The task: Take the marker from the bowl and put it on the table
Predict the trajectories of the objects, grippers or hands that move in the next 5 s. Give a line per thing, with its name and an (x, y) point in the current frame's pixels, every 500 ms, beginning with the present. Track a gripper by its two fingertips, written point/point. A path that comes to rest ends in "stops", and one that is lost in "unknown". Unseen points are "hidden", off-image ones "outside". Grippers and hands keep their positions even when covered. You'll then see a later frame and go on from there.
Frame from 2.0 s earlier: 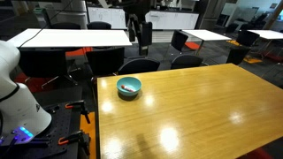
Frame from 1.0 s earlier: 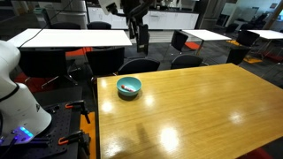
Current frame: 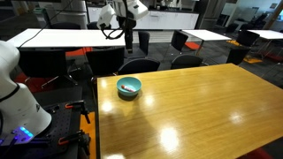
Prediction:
gripper: (131, 53)/(131, 42) (128, 55)/(129, 45) (128, 55)/(129, 45) (125, 59)/(128, 50) (124, 64)/(128, 56) (127, 70)/(130, 61) (124, 75)/(129, 67) (125, 78)/(130, 71) (127, 85)/(133, 77) (126, 87)/(131, 80) (126, 89)/(131, 82)

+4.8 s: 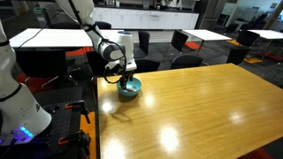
red and white marker: (128, 88) (128, 88) (128, 88) (128, 89) (129, 89) (129, 89) (129, 88) (130, 86) (133, 80) (134, 81) (135, 87)
gripper: (126, 89)/(131, 81) (127, 90)/(132, 83) (128, 92)/(133, 84) (130, 92)/(134, 86) (130, 92)/(134, 87) (130, 92)/(133, 87) (131, 91)/(132, 90) (132, 89)/(134, 87) (135, 82)/(136, 81) (136, 84)/(138, 82) (137, 91)/(139, 89)

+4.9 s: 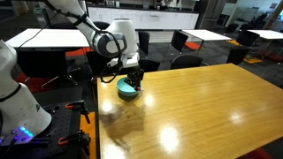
red and white marker: (135, 87) (136, 93) (135, 99) (134, 105) (134, 109) (133, 115) (132, 120) stops
gripper: (137, 90)/(139, 88) (137, 96)/(139, 95) (135, 102)/(138, 101) (133, 108)/(137, 107) (132, 112)/(136, 111) (130, 113)/(138, 110) (126, 113)/(142, 108) (126, 112)/(143, 107) (128, 107)/(144, 100) (126, 97)/(142, 89) (124, 92)/(141, 83)

